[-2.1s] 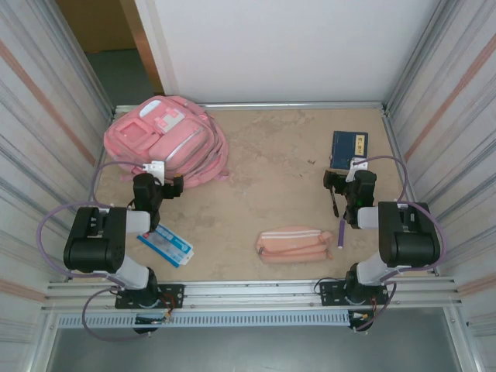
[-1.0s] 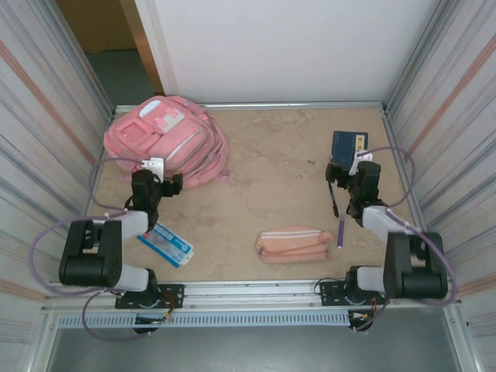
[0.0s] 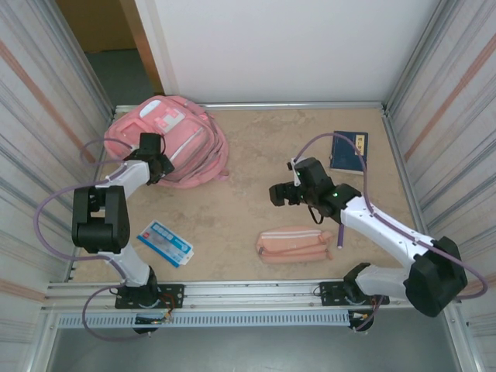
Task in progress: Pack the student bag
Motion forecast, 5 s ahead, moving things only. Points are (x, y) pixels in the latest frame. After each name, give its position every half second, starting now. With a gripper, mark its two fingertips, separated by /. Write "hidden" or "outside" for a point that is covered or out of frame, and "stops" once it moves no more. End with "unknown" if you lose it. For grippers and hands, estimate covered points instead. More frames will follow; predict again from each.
pink backpack: (167, 142) (167, 142) (167, 142) (181, 147) (200, 154) (224, 154) (236, 153) (236, 153) (236, 153) (237, 151) (237, 149)
robot's left gripper: (154, 173)/(167, 165) (163, 170)/(173, 164) (168, 170)/(177, 164) (183, 167)/(185, 166) (202, 175)/(203, 174) (206, 161)/(207, 160) (195, 172)/(211, 162) (217, 184)/(236, 178) (215, 182)/(232, 173) (212, 172)/(223, 162) (215, 163)/(215, 163)
robot's right gripper: (274, 190)/(300, 185) (259, 188)/(285, 179) (258, 190)/(284, 181) (249, 166)/(275, 164) (247, 164)/(256, 167) (242, 191)/(249, 193) (256, 175)/(269, 175) (281, 169)/(297, 167) (279, 163)/(296, 161) (270, 168)/(284, 168) (270, 170)/(281, 171)

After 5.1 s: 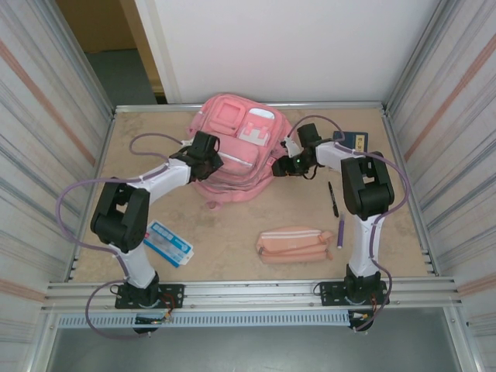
pink backpack: (237, 148) (234, 150) (232, 152) (232, 153) (231, 153) (231, 154) (231, 155) (231, 157) (233, 157) (235, 157) (238, 157)
robot's left gripper: (215, 162)/(215, 162) (211, 157)/(211, 157) (209, 158)/(209, 158) (209, 158)/(209, 158) (208, 158)/(208, 158) (208, 159)/(208, 159) (208, 159)/(208, 159) (207, 157)/(207, 157) (206, 155)/(206, 155) (205, 152)/(205, 152) (211, 172)/(219, 165)
robot's right gripper: (272, 172)/(281, 172) (272, 174)/(274, 174) (279, 172)/(287, 169) (269, 171)/(280, 171) (271, 177)/(279, 177) (275, 180)/(281, 180) (275, 180)/(277, 179) (269, 186)/(269, 186) (257, 198)/(257, 198) (253, 202)/(253, 202) (254, 201)/(254, 201)

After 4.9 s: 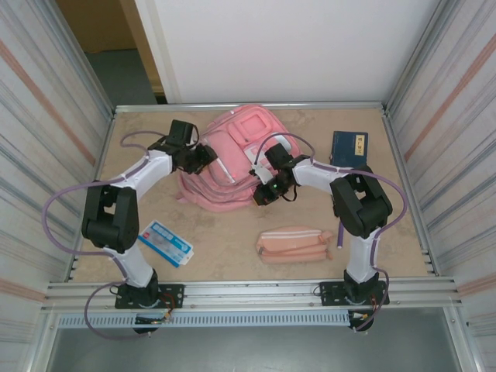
pink backpack: (237, 157) (239, 157) (241, 156) (244, 154) (248, 152) (251, 151) (254, 150) (258, 151) (261, 153) stops
robot's left gripper: (211, 164)/(217, 158) (219, 182)/(227, 176) (224, 172)/(225, 172) (230, 159)/(231, 158) (231, 156)/(232, 156) (234, 157)/(234, 156) (239, 159)/(239, 158) (242, 160)/(242, 159) (246, 163)/(247, 162) (248, 165)/(248, 165) (242, 170)/(248, 164)
robot's right gripper: (254, 201)/(254, 201) (254, 200)/(254, 200) (254, 198)/(255, 198) (249, 197)/(250, 196) (232, 197)/(235, 196) (218, 199)/(222, 198) (224, 209)/(233, 206) (245, 199)/(257, 192) (262, 193)/(268, 177) (254, 176)/(258, 159) (255, 168)/(255, 165)

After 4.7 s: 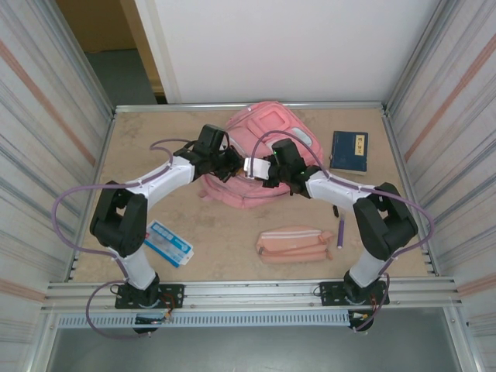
pink backpack: (263, 155) (263, 156) (261, 156) (260, 156) (262, 156) (266, 157) (247, 154) (235, 155) (239, 160) (244, 161) (250, 161)
robot's left gripper: (248, 165)/(248, 165) (234, 187)/(242, 181) (236, 208)/(248, 205) (243, 200)/(250, 199) (240, 197)/(241, 197) (228, 196)/(228, 196) (236, 201)/(237, 201) (247, 204)/(247, 204) (260, 206)/(260, 206) (259, 205)/(259, 205) (241, 207)/(241, 207)
robot's right gripper: (254, 170)/(255, 165) (256, 165)/(256, 163) (256, 159)/(257, 157) (256, 159)/(257, 157) (258, 158)/(259, 156) (264, 162)/(265, 159) (251, 151)/(253, 143) (284, 141)/(309, 138) (256, 186)/(268, 199) (265, 190)/(265, 190) (287, 177)/(292, 182)

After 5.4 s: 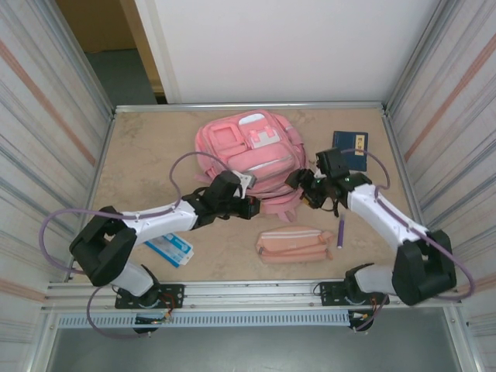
pink backpack: (251, 161) (253, 165) (251, 166) (250, 162) (246, 163) (236, 170) (235, 171) (236, 171) (236, 171) (236, 171) (240, 170)
robot's left gripper: (263, 206)/(263, 206) (278, 214)/(278, 214) (263, 210)/(264, 210) (238, 201)/(238, 202) (199, 187)/(199, 187) (188, 178)/(201, 176) (213, 191)/(236, 199) (210, 195)/(232, 193) (218, 198)/(237, 192) (226, 200)/(241, 193) (235, 191)/(237, 190)
robot's right gripper: (287, 183)/(300, 196) (276, 193)/(287, 206) (277, 200)/(277, 201) (281, 184)/(281, 185) (275, 185)/(276, 185) (254, 200)/(261, 206) (267, 186)/(281, 196) (297, 194)/(312, 205) (295, 195)/(310, 205) (291, 201)/(306, 210) (286, 200)/(303, 210)

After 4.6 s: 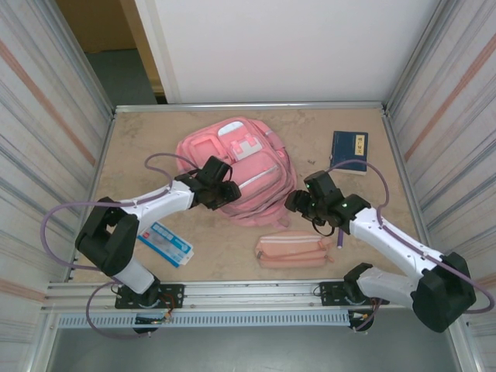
pink backpack: (236, 171) (241, 170) (244, 169) (244, 171) (243, 175) (242, 176) (241, 176) (240, 175) (235, 166) (232, 159) (229, 156)
robot's left gripper: (228, 200)/(239, 194) (237, 188)/(238, 187) (241, 183)/(242, 182) (234, 181)/(236, 180) (232, 182)/(233, 182) (228, 182)/(229, 181) (215, 170)/(233, 175) (241, 172)/(256, 199) (232, 153)/(246, 166) (226, 154)/(240, 165) (219, 157)/(237, 170)
robot's right gripper: (288, 202)/(304, 211) (284, 201)/(301, 211) (268, 185)/(279, 199) (272, 189)/(283, 205) (255, 197)/(266, 215) (252, 197)/(255, 201) (257, 173)/(257, 173) (256, 171)/(256, 171) (252, 172)/(263, 181) (289, 200)/(306, 210) (344, 163)/(360, 175)

